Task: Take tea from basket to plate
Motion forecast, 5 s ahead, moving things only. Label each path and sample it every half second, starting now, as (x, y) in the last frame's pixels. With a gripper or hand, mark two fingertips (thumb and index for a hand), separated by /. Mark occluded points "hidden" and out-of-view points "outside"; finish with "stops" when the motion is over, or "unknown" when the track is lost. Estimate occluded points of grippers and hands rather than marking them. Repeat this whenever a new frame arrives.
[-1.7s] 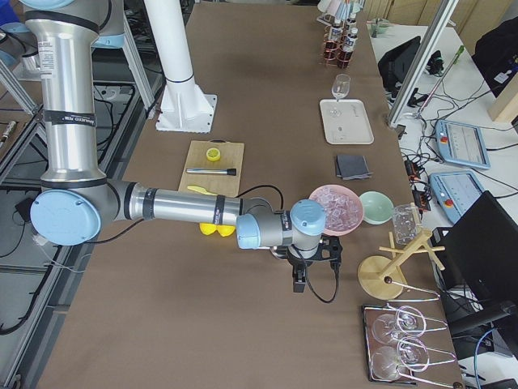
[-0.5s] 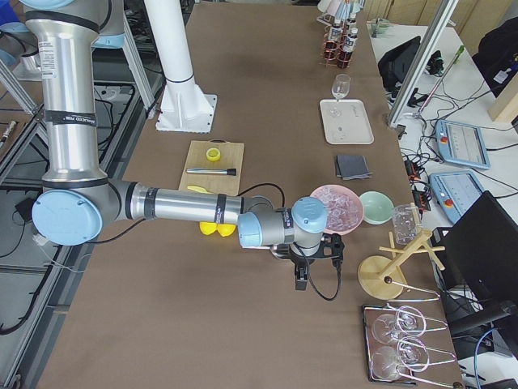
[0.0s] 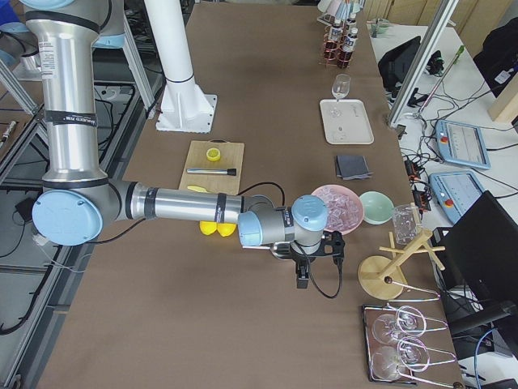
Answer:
copper wire basket: (338, 45) (338, 45) (338, 45) (338, 45) (338, 45) (338, 45) (338, 45) (337, 43) (331, 43) (312, 47) (292, 52)
tea bottle with white cap: (347, 49) (347, 49) (347, 49) (347, 49) (347, 49) (347, 49) (347, 49) (346, 48) (341, 47) (323, 51) (305, 55)
tea bottle with white cap: (333, 41) (333, 41) (333, 41) (333, 41) (333, 41) (333, 41) (333, 41) (332, 39) (326, 39) (305, 42) (285, 46)
tea bottle with white cap: (347, 34) (347, 34) (347, 34) (347, 34) (347, 34) (347, 34) (347, 34) (346, 33) (340, 33) (321, 36) (301, 40)
robot's left gripper: outside outside outside outside outside outside outside (344, 2)/(348, 2) outside outside (290, 3)/(295, 4)
robot's right gripper: (299, 256)/(300, 283) (309, 243)/(314, 270) (309, 214)/(320, 238) (311, 179)/(324, 199) (307, 150)/(322, 167) (309, 142)/(323, 158) (310, 141)/(324, 158) (309, 140)/(323, 157) stops

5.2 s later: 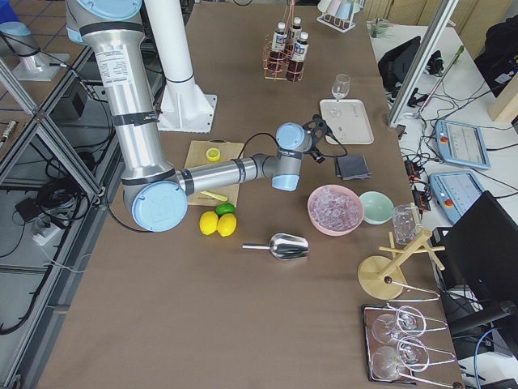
copper wire basket: (284, 53) (270, 76) (260, 88) (262, 91) (265, 92) stops
tea bottle with white cap: (298, 57) (281, 83) (271, 98) stops
tea bottle with white cap: (277, 47) (263, 71) (253, 84) (254, 87) (257, 88) (258, 88) hidden hidden hidden hidden hidden
tea bottle with white cap: (293, 41) (283, 63) (273, 77) (274, 81) stops
robot's left gripper: (286, 9)/(291, 10) (275, 27)/(280, 27) (267, 46)/(272, 47) (268, 50)/(273, 51) stops
robot's right gripper: (305, 139)/(319, 156) (301, 141)/(315, 158) (299, 136)/(314, 153) (292, 120)/(307, 136) (278, 97)/(293, 112) (270, 82)/(285, 97) (266, 76)/(280, 91) (267, 79)/(280, 91) (273, 78)/(284, 88) stops

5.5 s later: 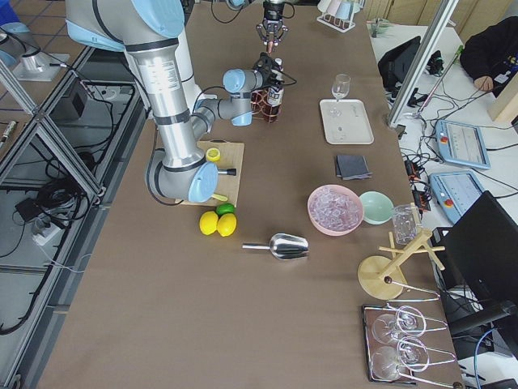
copper wire basket: (265, 92) (265, 92) (264, 92) (270, 86) (289, 70) (304, 56) (313, 44) (323, 35) (333, 33) (337, 35) (341, 37)
tea bottle with white cap: (274, 98) (277, 93) (289, 86) (307, 84) (328, 96) (345, 104) (358, 107) (361, 110) (350, 114) stops
tea bottle with white cap: hidden hidden hidden hidden hidden (297, 54) (307, 40) (317, 31) (326, 30) (330, 32) (333, 34)
tea bottle with white cap: (275, 82) hidden hidden hidden hidden (313, 47) (322, 37) (332, 29) (342, 26) (347, 28) (350, 29)
robot's left gripper: (269, 51)/(274, 51) (269, 51)/(274, 51) (270, 51)/(274, 52) (270, 51)/(275, 52) (282, 41)/(286, 41) (306, 10)/(311, 10) outside outside outside outside outside
robot's right gripper: (275, 76)/(284, 84) (280, 73)/(284, 78) (292, 60)/(297, 65) (311, 54)/(316, 60) (328, 67)/(333, 72) (360, 78)/(364, 83) (378, 83)/(382, 88) (370, 86)/(373, 91) (361, 91)/(364, 96) (361, 92)/(364, 97) (357, 88)/(363, 99)

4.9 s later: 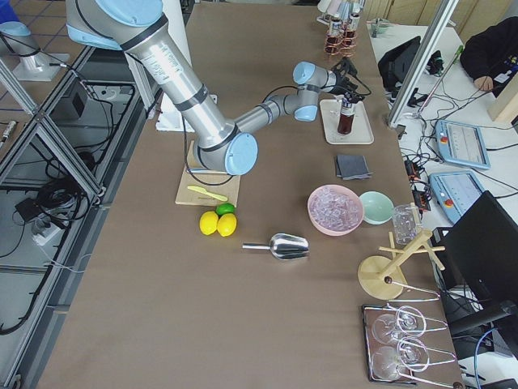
human hand: (490, 84)/(486, 90) (499, 74)/(497, 80) (507, 64)/(507, 71) (515, 55)/(516, 62) outside outside outside outside (456, 54)/(451, 62) stops
robot's right gripper: (358, 89)/(363, 98) (354, 86)/(363, 100) (353, 86)/(362, 100) (354, 92)/(364, 108) (343, 133)/(353, 152) (321, 181)/(326, 202) (303, 218)/(306, 242) (298, 239)/(298, 265) (297, 257)/(296, 285) (300, 260)/(301, 288) (303, 259)/(303, 286)

